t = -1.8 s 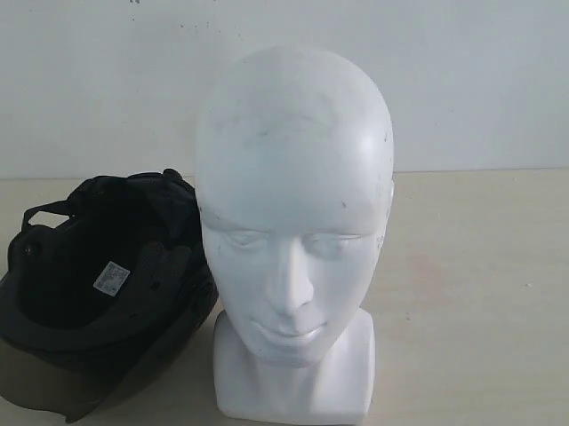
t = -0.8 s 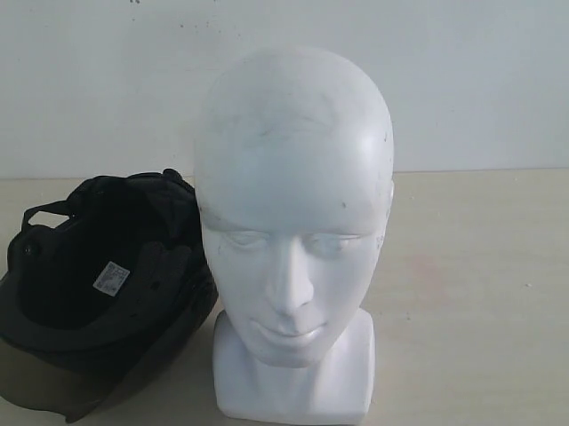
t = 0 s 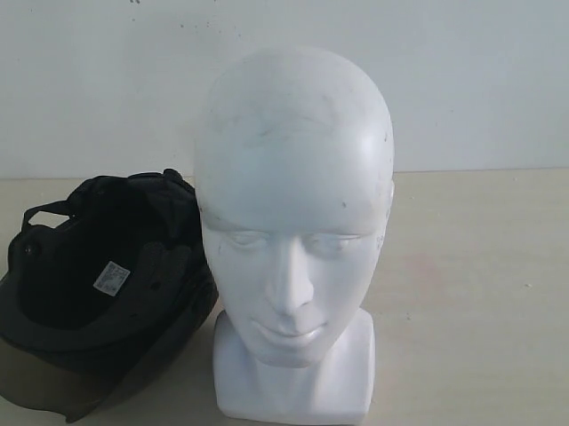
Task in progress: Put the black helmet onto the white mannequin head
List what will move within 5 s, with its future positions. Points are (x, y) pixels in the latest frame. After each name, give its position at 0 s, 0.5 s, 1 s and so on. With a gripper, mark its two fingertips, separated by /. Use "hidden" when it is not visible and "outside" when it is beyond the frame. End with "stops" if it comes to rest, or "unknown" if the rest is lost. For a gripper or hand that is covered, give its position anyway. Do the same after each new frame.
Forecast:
black helmet with tinted visor: (105, 293) (105, 293) (105, 293) (105, 293) (105, 293) (105, 293) (105, 293) (98, 290) (81, 293) (52, 305) (33, 200)
left gripper: outside outside outside (41, 93)/(33, 115) (148, 222)/(135, 234) (156, 264)/(138, 277) (170, 309)/(147, 322) (164, 334)/(139, 336) (136, 346)/(112, 339) (100, 353)/(76, 346) outside

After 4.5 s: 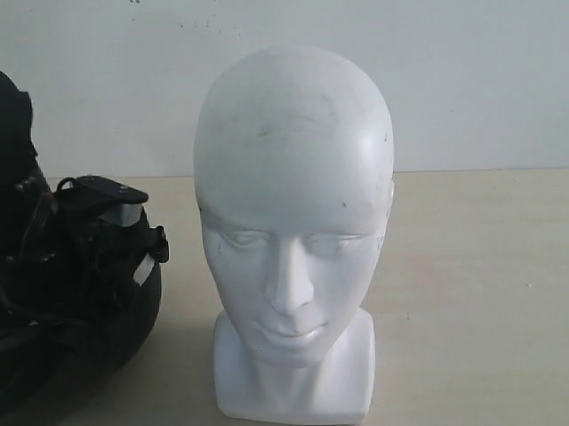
black helmet with tinted visor: (52, 305) (33, 200) (19, 119) (11, 71) (3, 23) (3, 4) hidden hidden hidden hidden hidden

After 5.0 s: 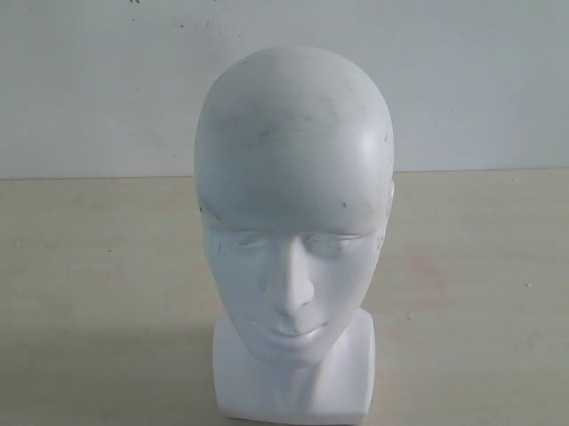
black helmet with tinted visor: hidden hidden hidden (218, 0) (279, 0) (338, 0) (396, 0) (450, 0) (458, 3) (466, 18) (466, 38)

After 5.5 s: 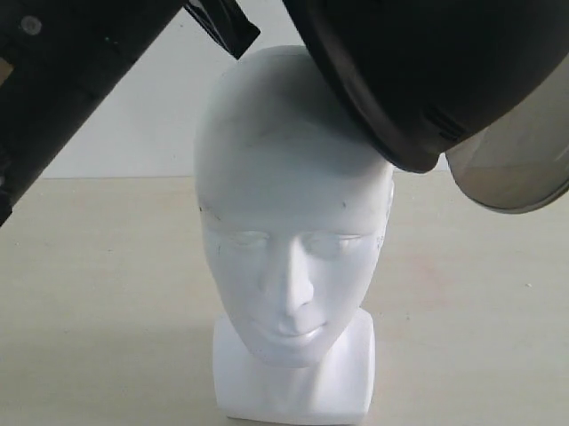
black helmet with tinted visor: (449, 31) (445, 44) (430, 54) (384, 68) (349, 79) (333, 97) (322, 109) (309, 116) stops
left gripper: outside outside outside outside (116, 0)/(129, 4) (141, 2)/(152, 11) (129, 34)/(140, 49) (88, 70)/(101, 89) (62, 47)/(74, 65) (2, 30)/(6, 39) outside

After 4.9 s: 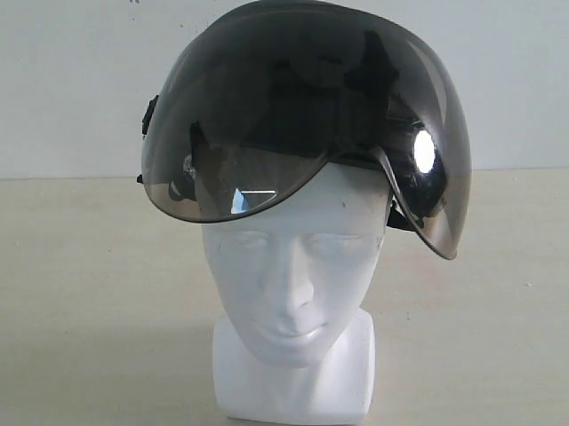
black helmet with tinted visor: (307, 119) (307, 119) (307, 119) (307, 119) (306, 120) (304, 123) (301, 140) (301, 147) (310, 138) (325, 120) (323, 119)
left gripper: outside outside outside outside outside outside (269, 4)/(269, 27) (221, 14)/(228, 43) (197, 38)/(210, 69) (182, 75)/(198, 104) (177, 81)/(193, 111)
right gripper: outside outside outside outside outside (385, 24)/(380, 4) (368, 42)/(362, 18) (364, 50)/(358, 23) (388, 41)/(382, 18) (428, 21)/(424, 4) (409, 21)/(404, 3)

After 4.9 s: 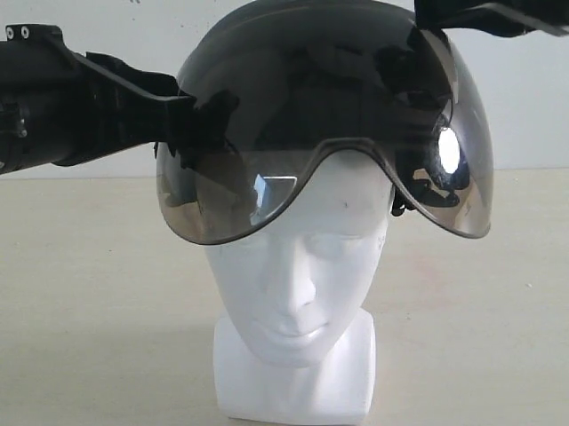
black helmet with tinted visor: (325, 116) (318, 129) (313, 157) (308, 170) (308, 172) (310, 172) (306, 172) (300, 172) (294, 171) stops
left gripper: (178, 82)/(194, 111) (176, 80)/(191, 111) (176, 80)/(191, 111) (174, 81)/(190, 110) (173, 87)/(188, 116) (169, 99)/(180, 128) (162, 101)/(166, 135) outside outside outside (249, 0)/(263, 2)
right gripper: (421, 22)/(416, 4) (362, 18)/(357, 2) (356, 66)/(346, 39) (350, 98)/(340, 69) (335, 107)/(322, 79) (330, 111)/(318, 83) (335, 109)/(322, 81) (335, 76)/(323, 48) (335, 44)/(323, 16) (325, 61)/(313, 34) (308, 110)/(295, 84)

